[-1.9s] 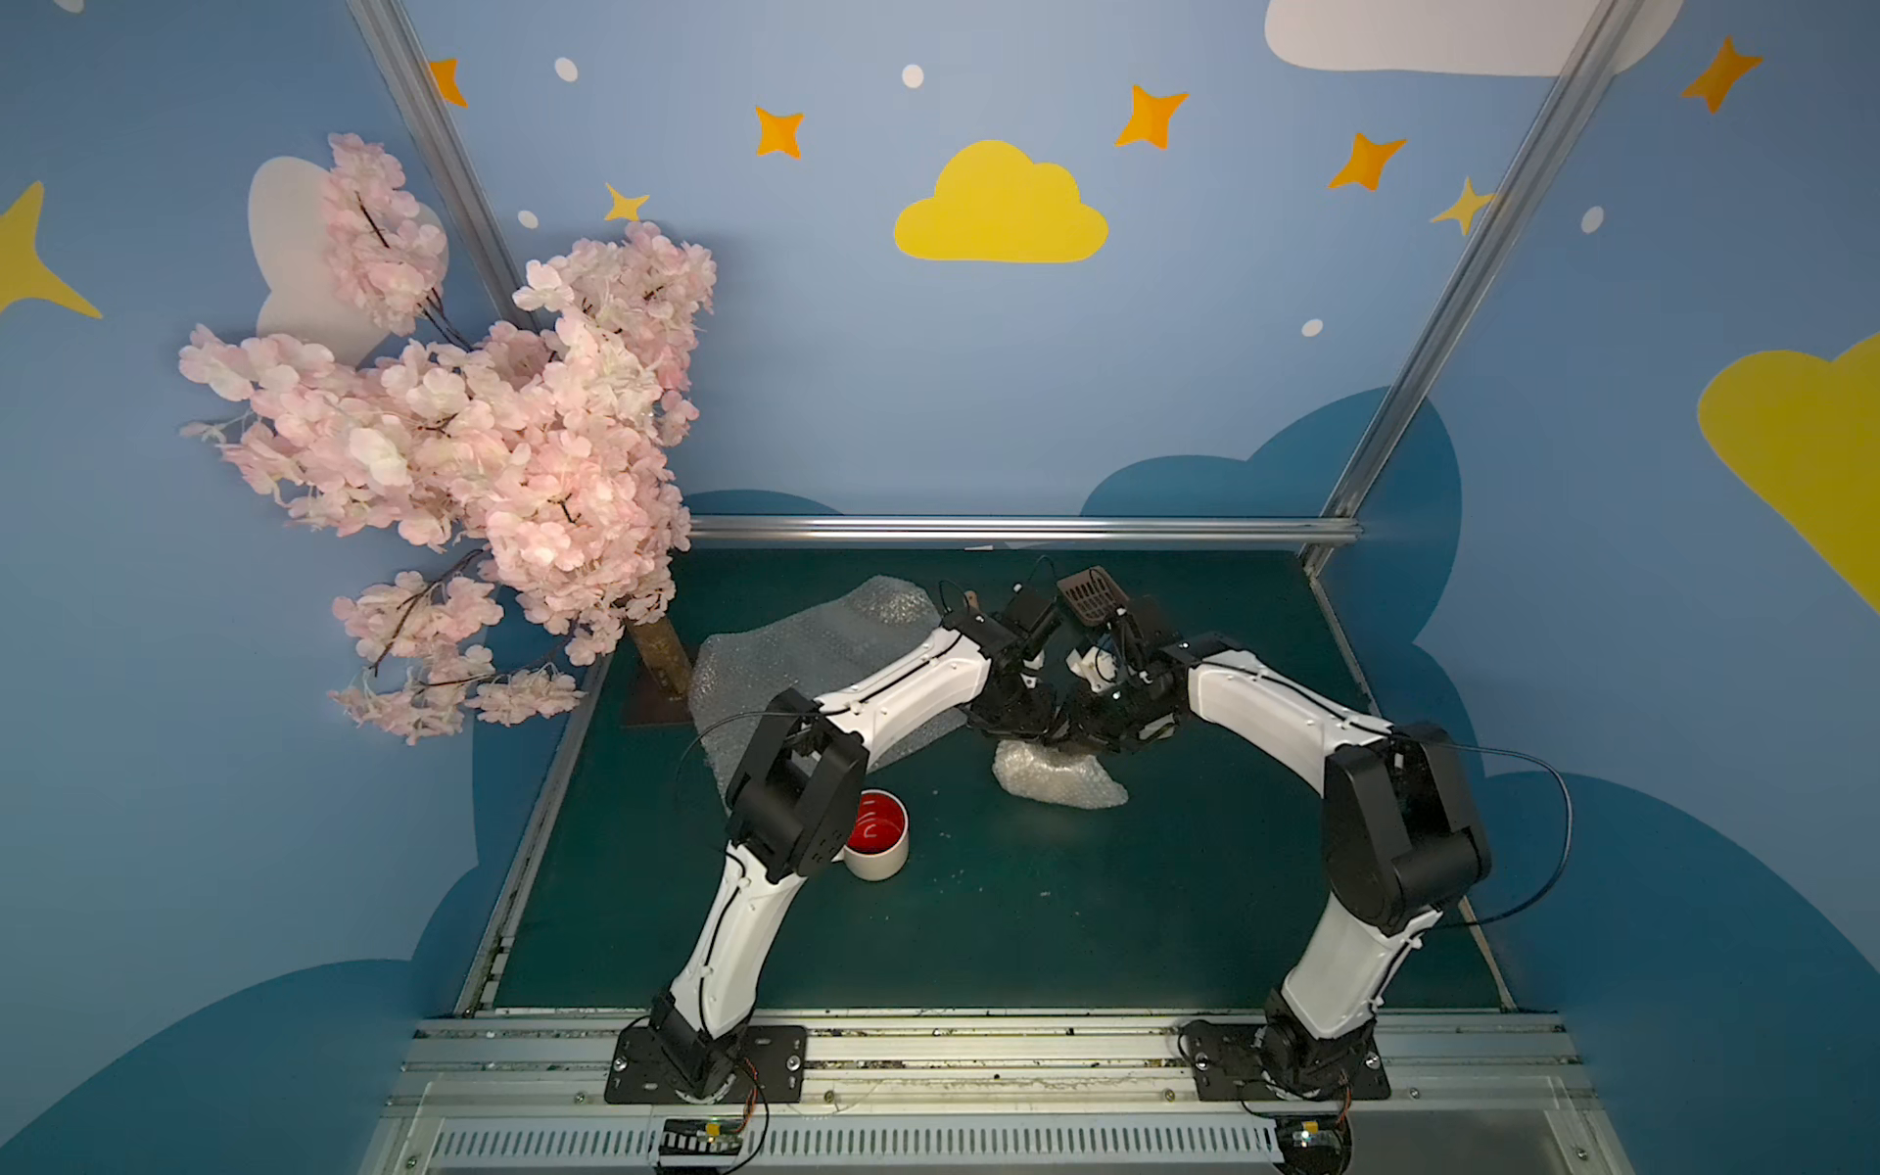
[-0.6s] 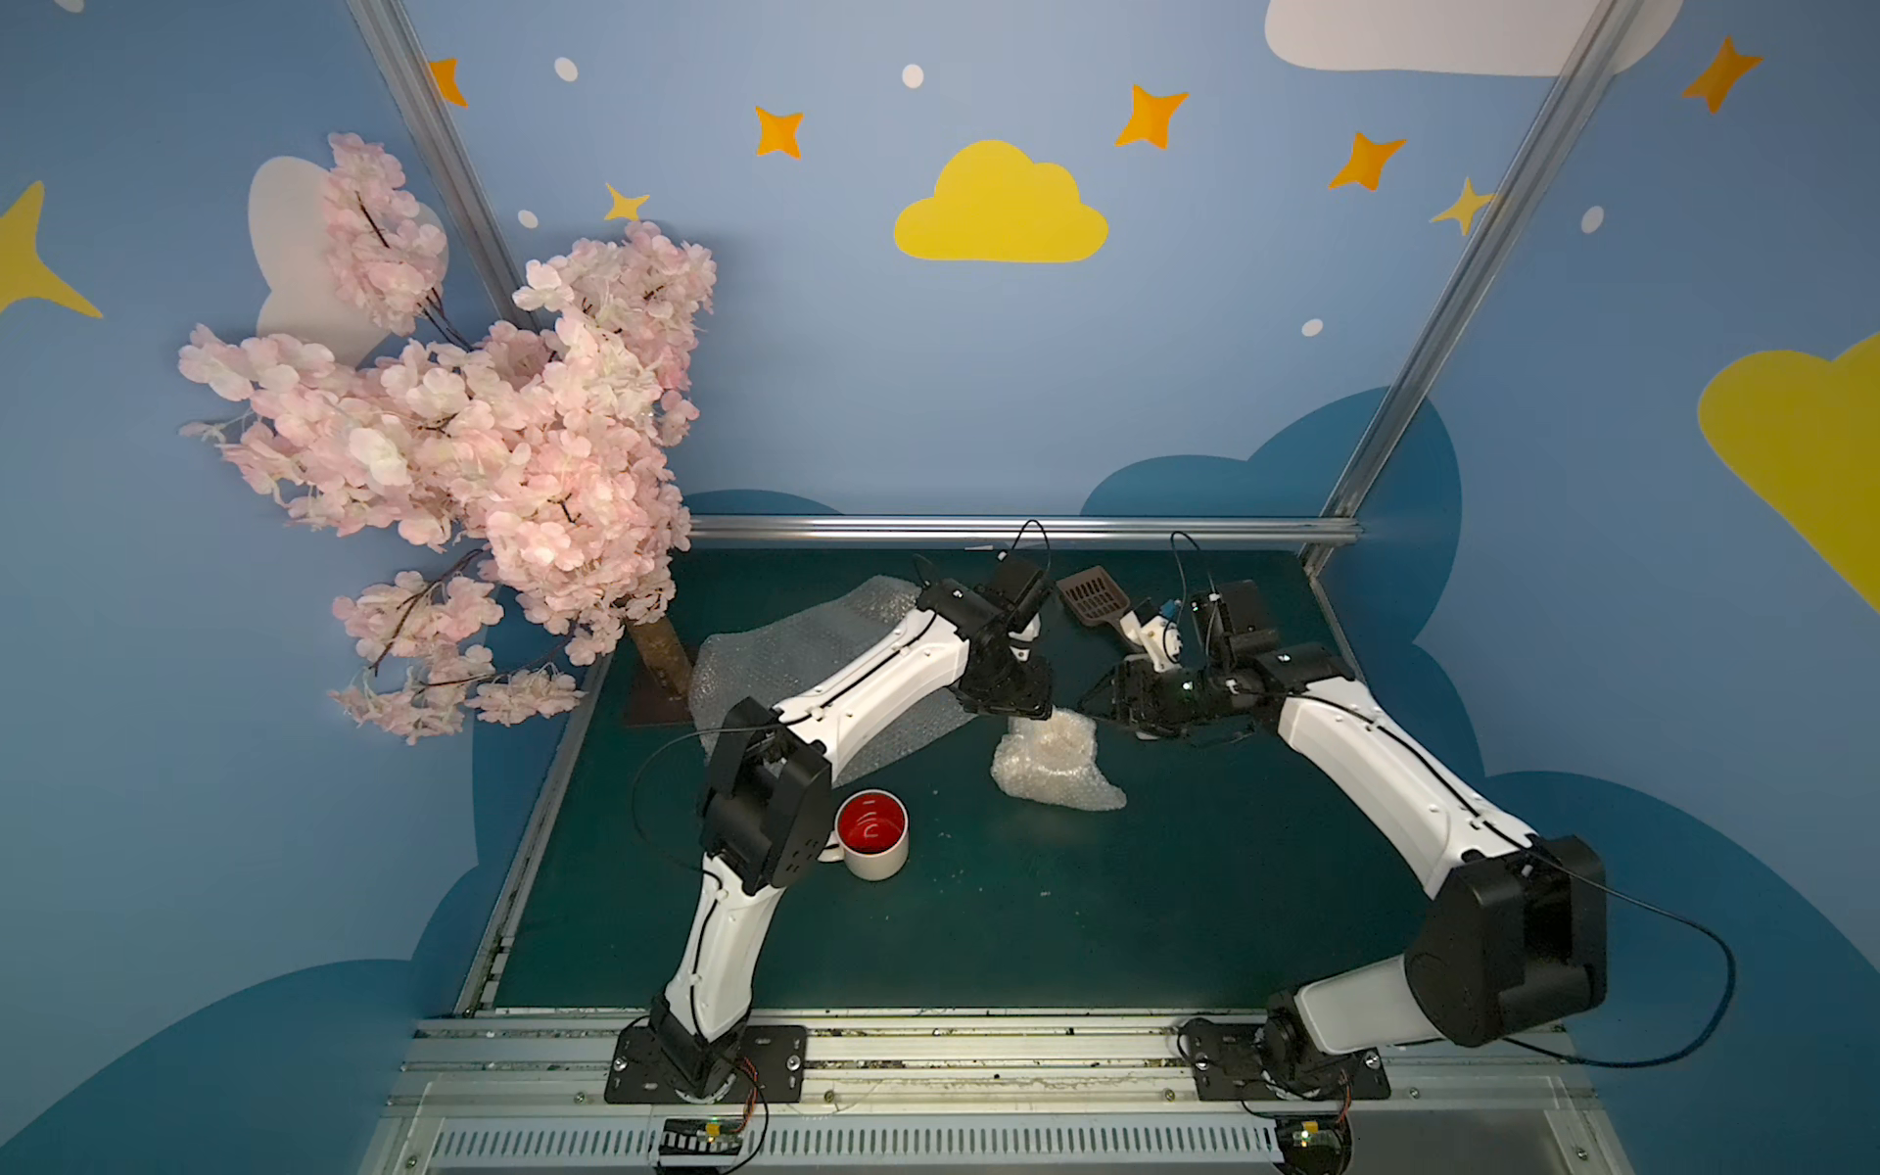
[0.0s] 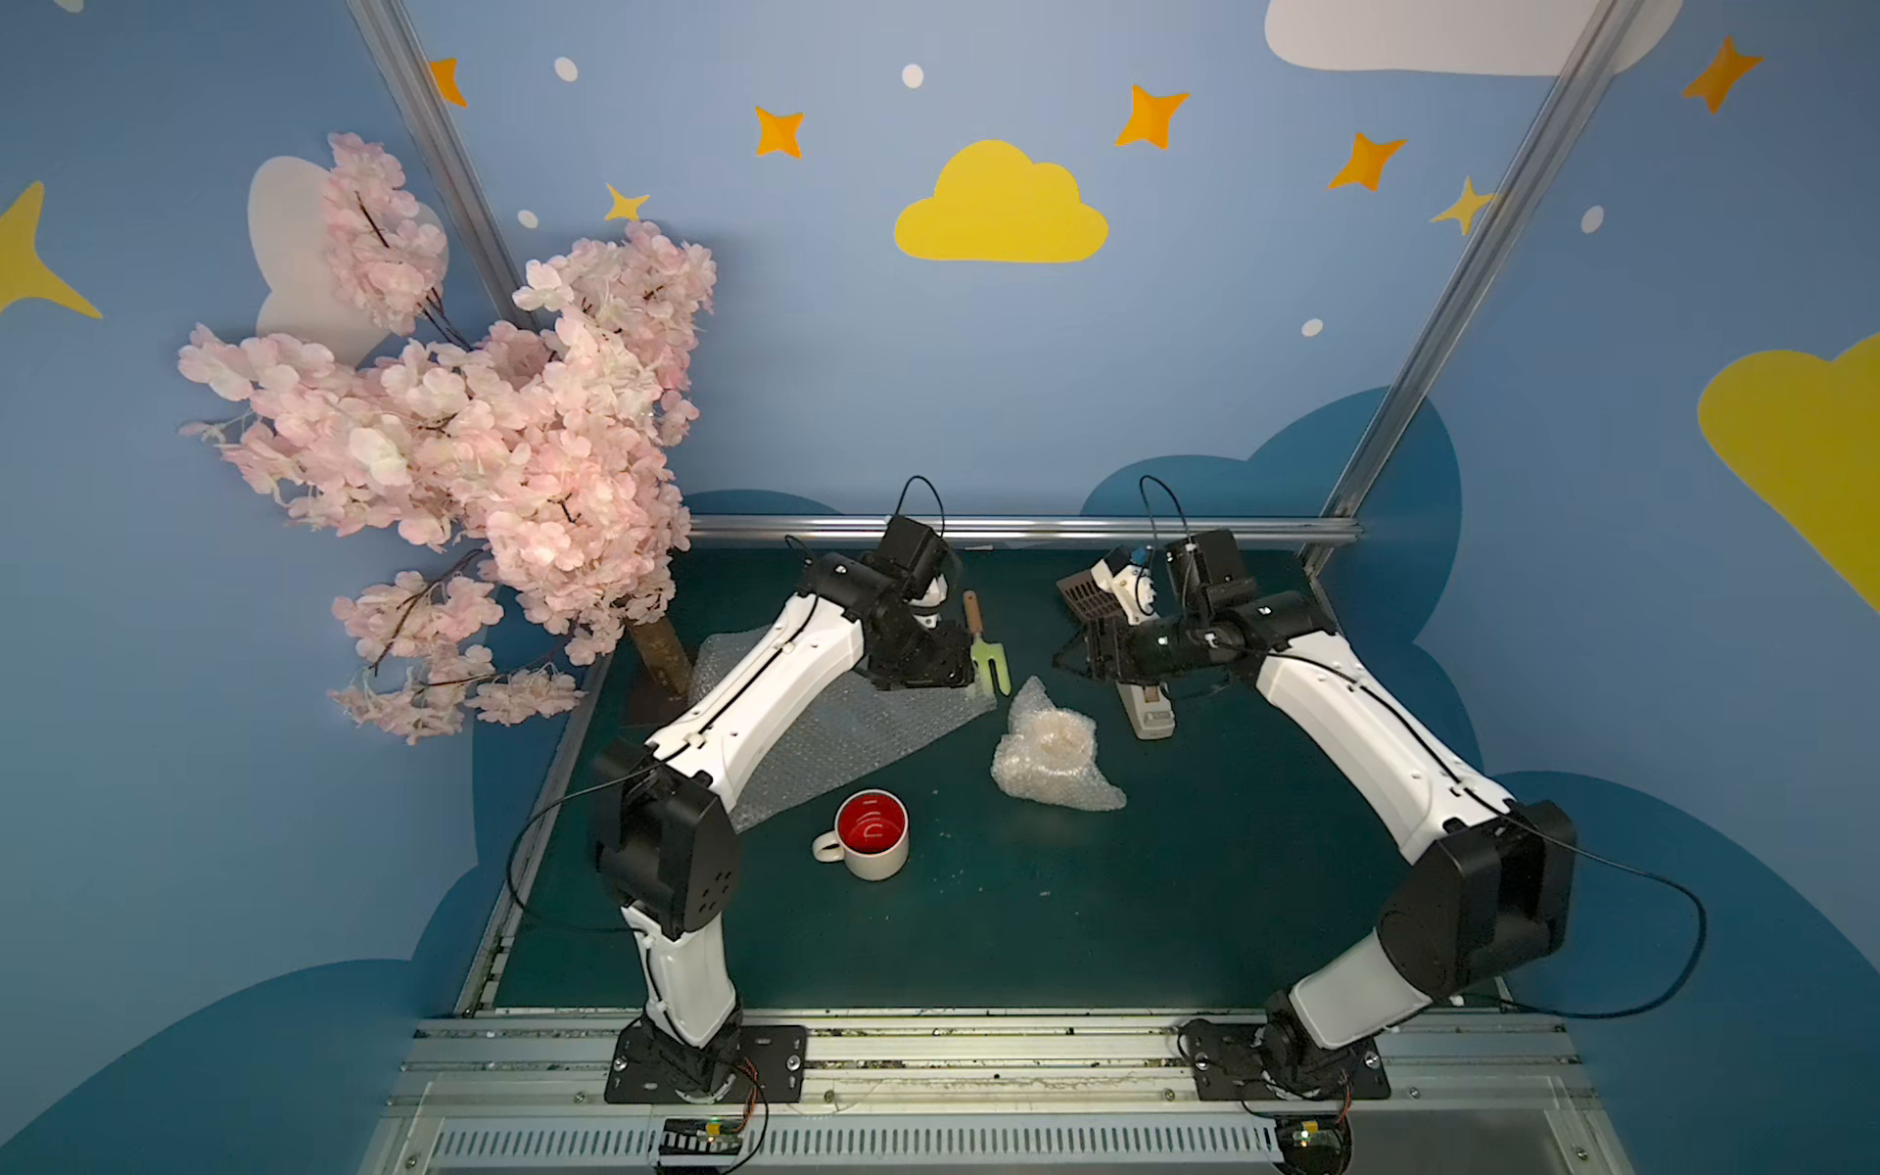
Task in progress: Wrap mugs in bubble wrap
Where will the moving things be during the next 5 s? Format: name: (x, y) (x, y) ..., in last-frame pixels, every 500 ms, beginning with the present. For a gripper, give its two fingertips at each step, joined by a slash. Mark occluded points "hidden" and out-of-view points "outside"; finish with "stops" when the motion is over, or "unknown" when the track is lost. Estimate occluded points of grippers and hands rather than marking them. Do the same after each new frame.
robot's left gripper: (920, 677)/(968, 674) (841, 725)/(889, 716) (781, 755)/(826, 739) (778, 783)/(821, 767) (783, 762)/(825, 745) stops
robot's right gripper: (1054, 660)/(1086, 663) (1045, 666)/(1086, 663) (999, 639)/(1037, 633) (991, 659)/(1027, 650) (1061, 694)/(1094, 688) (1066, 719)/(1088, 715) (1069, 720)/(1083, 717) (1066, 725)/(1087, 720) (1075, 724)/(1081, 722) (1081, 721)/(1086, 720) (1100, 713)/(1105, 712)

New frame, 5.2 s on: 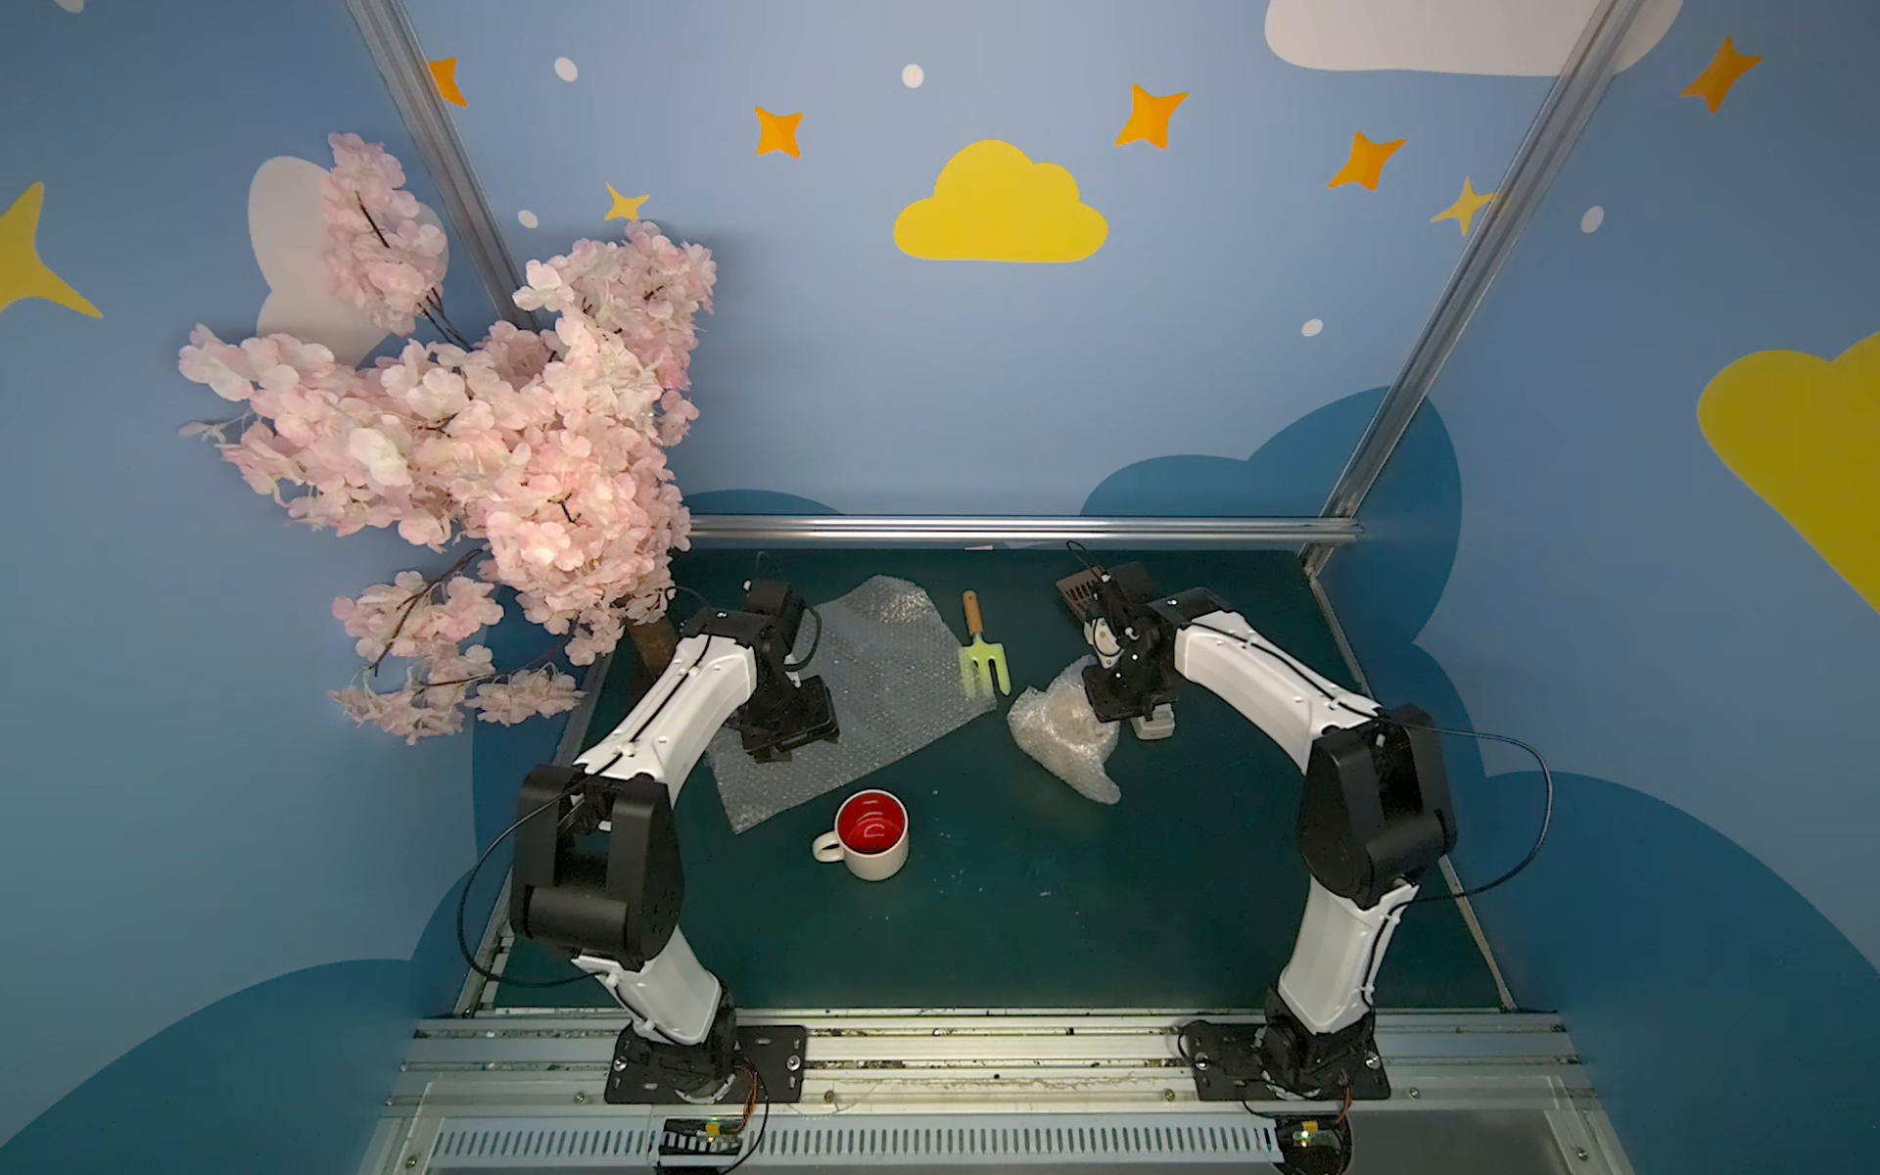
bubble wrap sheet: (834, 693) (834, 693) (834, 693) (834, 693) (834, 693) (835, 700) (856, 708) (889, 719) (917, 728) stops
robot's left gripper: (791, 752)/(832, 737) (791, 748)/(834, 733) (787, 738)/(834, 724) (759, 750)/(806, 733) (758, 762)/(805, 743) (764, 761)/(810, 742) (765, 759)/(811, 740) (779, 763)/(825, 747) (844, 775)/(886, 770) (830, 807)/(872, 805) (844, 813)/(870, 813)
robot's right gripper: (1109, 710)/(1114, 709) (1133, 702)/(1145, 701) (1102, 678)/(1150, 671) (993, 668)/(1035, 654) (957, 686)/(996, 673) (969, 703)/(979, 699) (990, 730)/(990, 730) (1047, 790)/(1047, 790) stops

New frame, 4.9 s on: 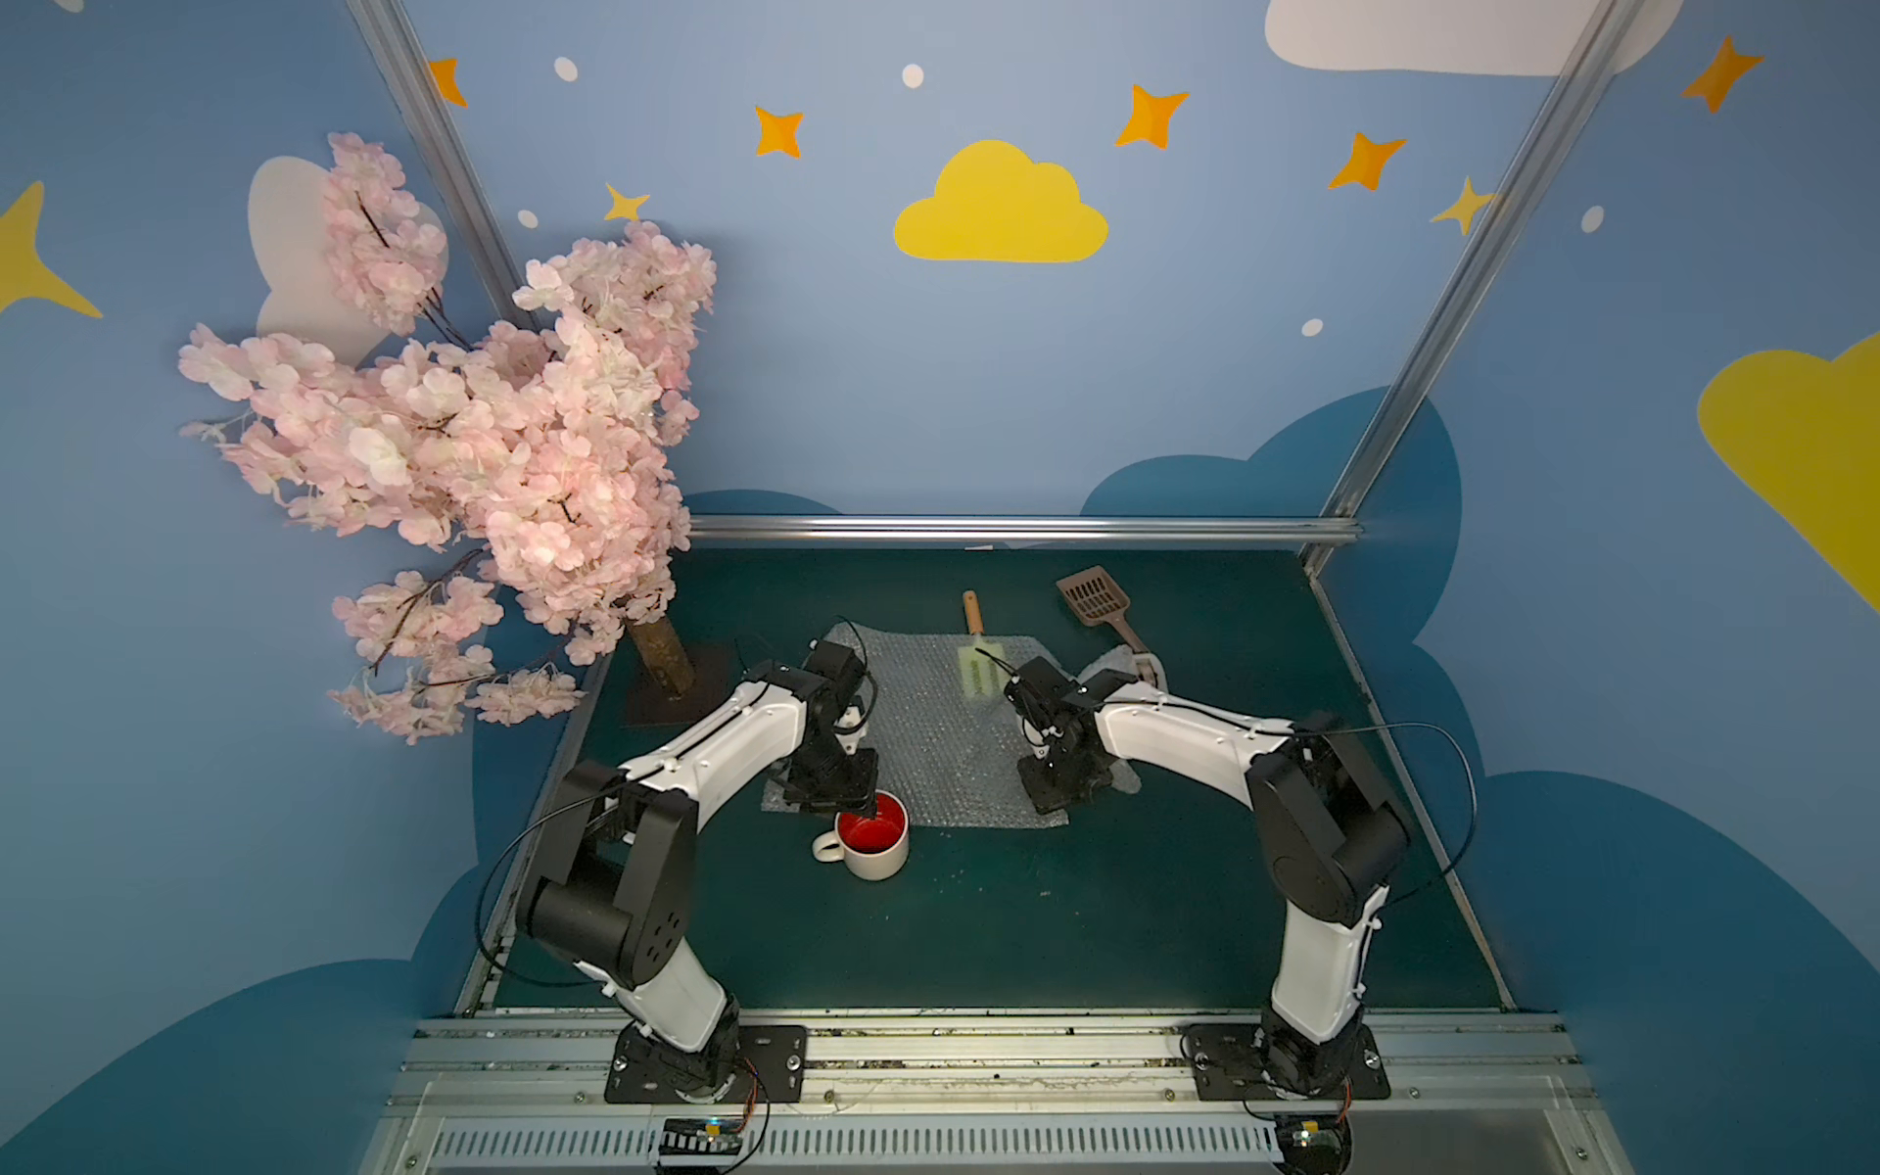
bubble wrap sheet: (922, 731) (925, 734) (908, 781) (921, 816) (929, 840) (929, 841) (923, 833) (920, 827) (918, 825) (909, 824) (898, 821)
white mug with red interior: (869, 834) (884, 817) (902, 761) (915, 783) (924, 798) (923, 800) (926, 791) (927, 794) (927, 814) stops
robot's left gripper: (843, 813)/(871, 812) (853, 815)/(854, 815) (866, 760)/(868, 760) (884, 784)/(886, 784) (891, 794)/(893, 795) (890, 789)/(891, 789) (888, 773)/(890, 774) (896, 792)/(898, 793) (894, 801)/(896, 801) (896, 801)/(898, 801) (911, 799)/(913, 799)
robot's right gripper: (1052, 799)/(1053, 799) (1055, 803)/(1055, 803) (1060, 837)/(1062, 836) (1045, 873)/(1084, 855) (1061, 899)/(1110, 881) (1050, 872)/(1101, 865) (1066, 890)/(1113, 888) (1062, 914)/(1101, 913) (1054, 907)/(1071, 907) (1053, 892)/(1053, 892) (995, 848)/(995, 848)

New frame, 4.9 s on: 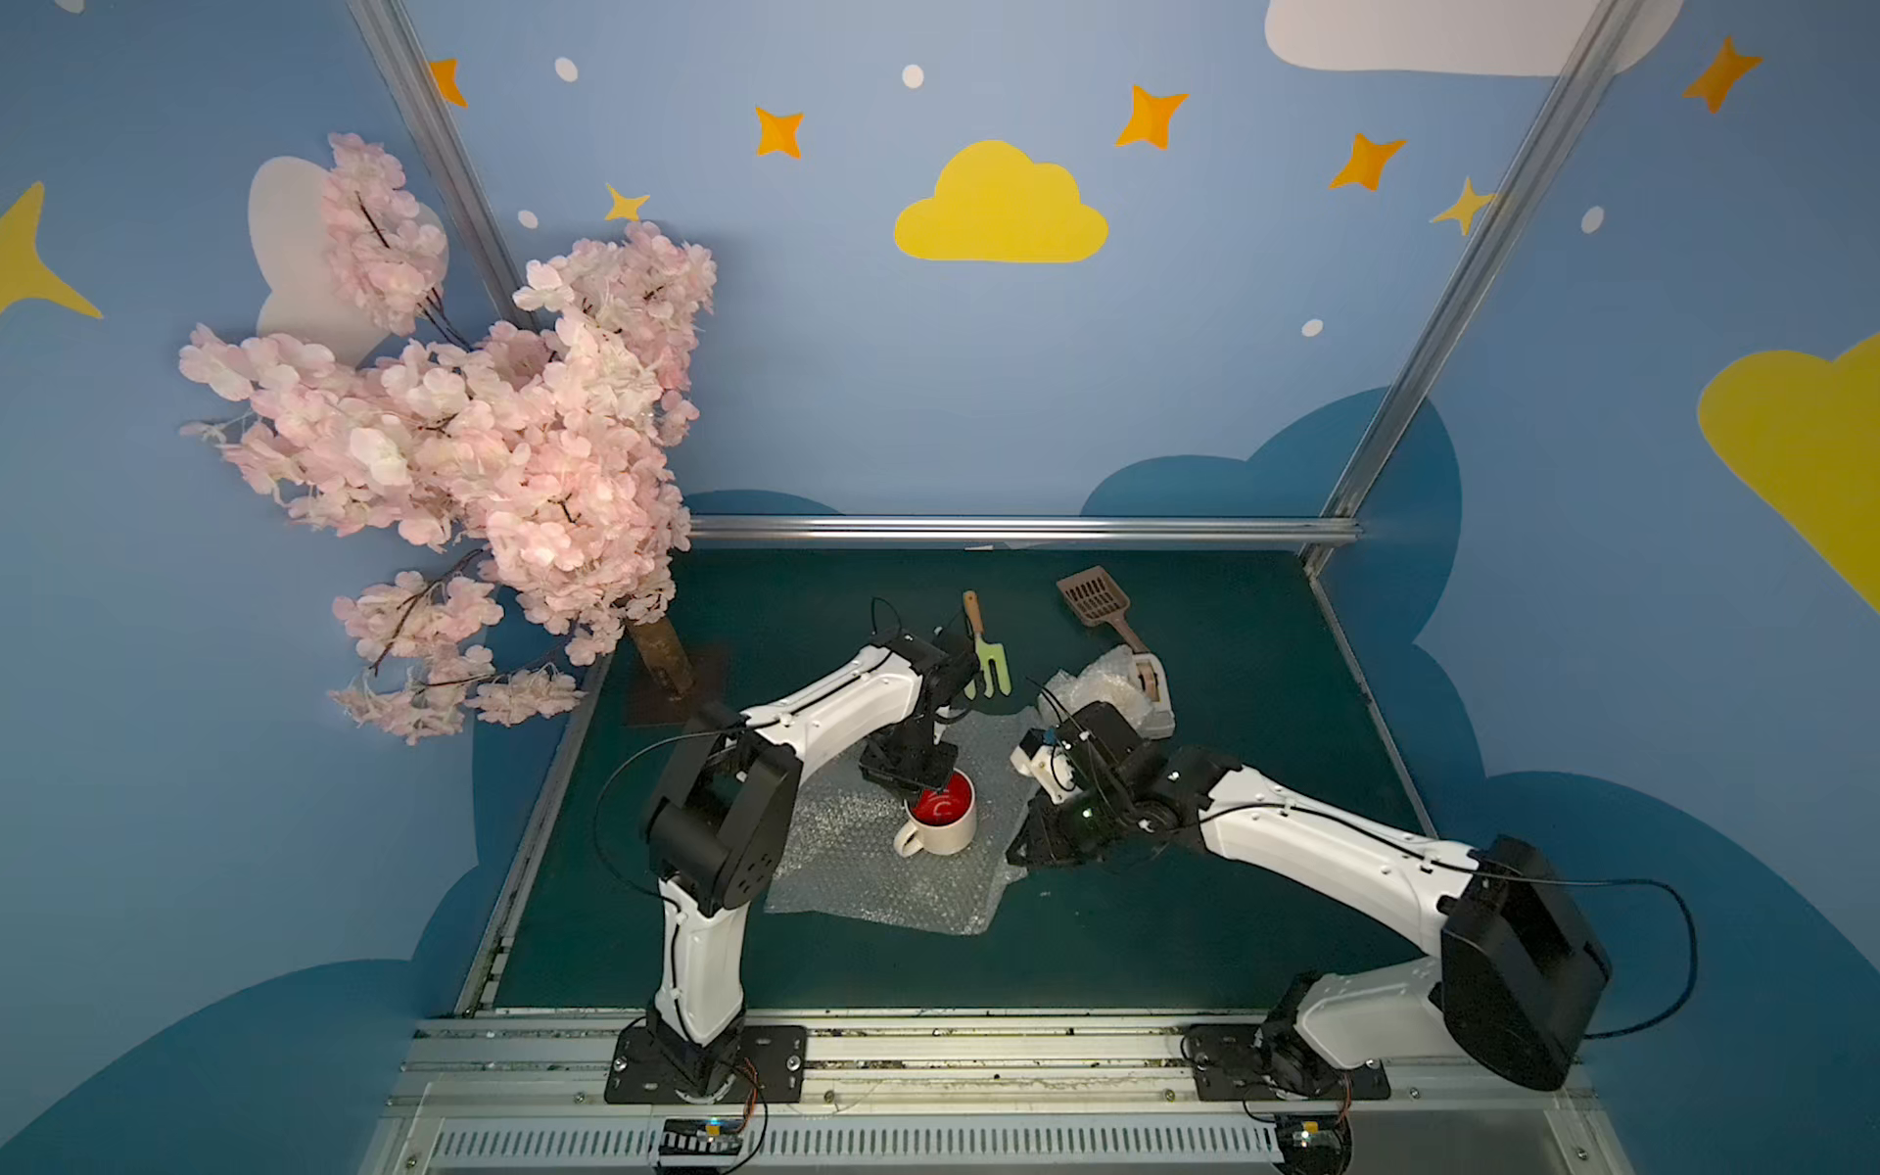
bubble wrap sheet: (902, 822) (884, 814) (884, 812) (884, 811) (884, 809) (886, 806) (888, 804) (895, 800) (919, 793) (943, 787) (952, 775)
robot's left gripper: (910, 799)/(912, 799) (915, 798)/(916, 798) (910, 787)/(936, 798) (837, 760)/(894, 771) (755, 879)/(832, 843) (774, 937)/(819, 864) (782, 914)/(803, 874) (806, 832)/(806, 832) (900, 779)/(900, 779) (948, 772)/(948, 771) (955, 765)/(955, 765)
robot's right gripper: (1008, 857)/(1008, 857) (946, 804)/(946, 804) (952, 794)/(952, 794) (948, 795)/(948, 795) (949, 796)/(949, 796) (947, 799)/(947, 799) (945, 799)/(945, 799) (942, 802)/(942, 802) (939, 800)/(940, 800) (943, 795)/(943, 795) (948, 785)/(957, 788)

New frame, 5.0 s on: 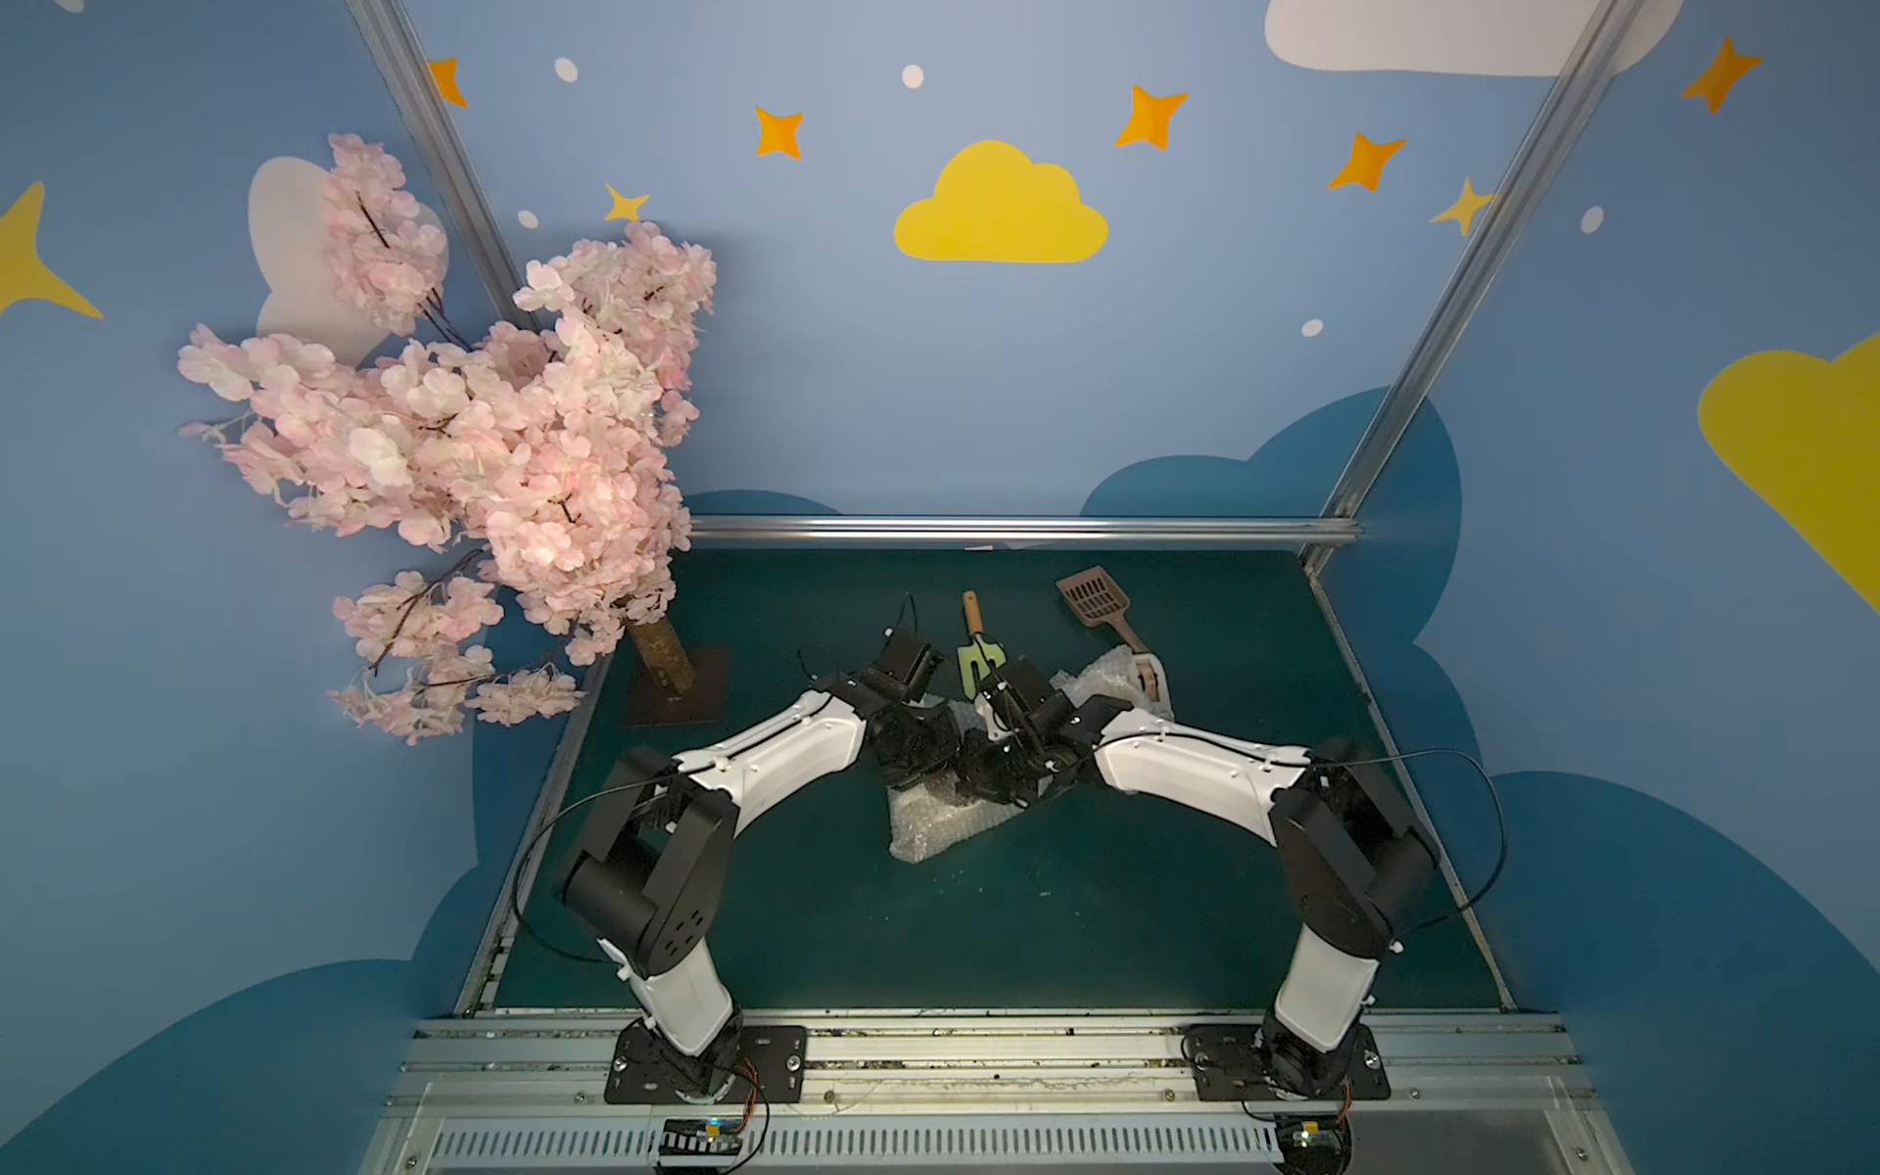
robot's left gripper: (955, 765)/(955, 765) (952, 764)/(952, 764) (942, 774)/(942, 774) (947, 781)/(947, 781) (935, 773)/(953, 769) (913, 764)/(946, 756) (906, 774)/(940, 763) (929, 773)/(938, 769) stops
robot's right gripper: (948, 785)/(957, 788) (947, 780)/(969, 784) (935, 792)/(963, 792) (941, 798)/(946, 797) (944, 792)/(944, 792) (937, 784)/(937, 784) (933, 779)/(933, 779) (933, 777)/(938, 778) (931, 764)/(952, 765) (917, 771)/(938, 770) (906, 777)/(925, 772)

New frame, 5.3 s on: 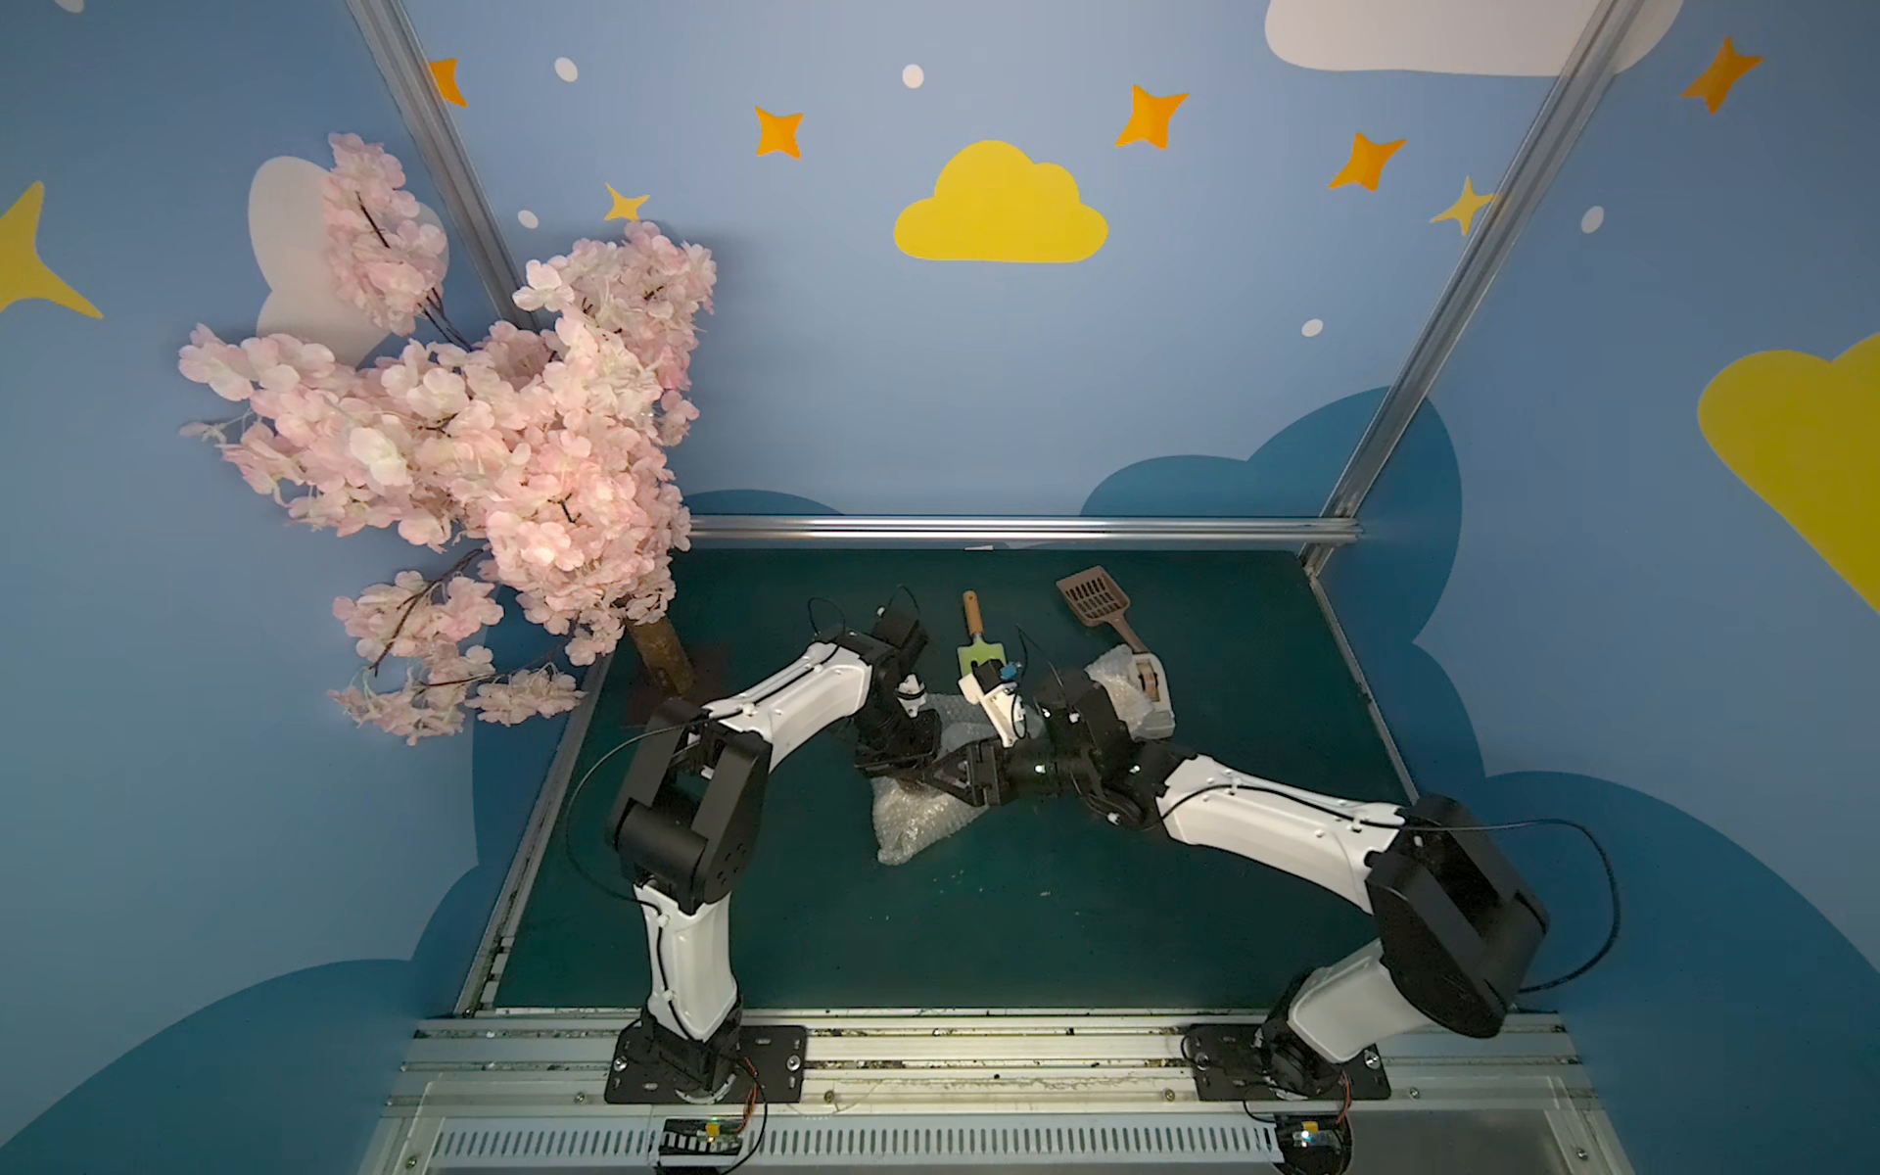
bubble wrap sheet: (937, 773) (940, 770) (940, 770) (934, 771) (928, 772) (922, 773) (908, 770) stops
robot's left gripper: (926, 776)/(926, 776) (917, 772)/(917, 772) (916, 774)/(916, 774) (916, 775)/(916, 775) (915, 775)/(916, 775) (915, 773)/(915, 773) (905, 763)/(919, 767) (870, 745)/(895, 746) (860, 732)/(902, 723) (881, 736)/(911, 728) (900, 736)/(900, 736)
robot's right gripper: (926, 773)/(946, 766) (1019, 761)/(1060, 761) (1008, 743)/(1046, 749) (1008, 735)/(1025, 740) (1006, 731)/(1006, 731) (943, 763)/(943, 763) (920, 780)/(920, 780) stops

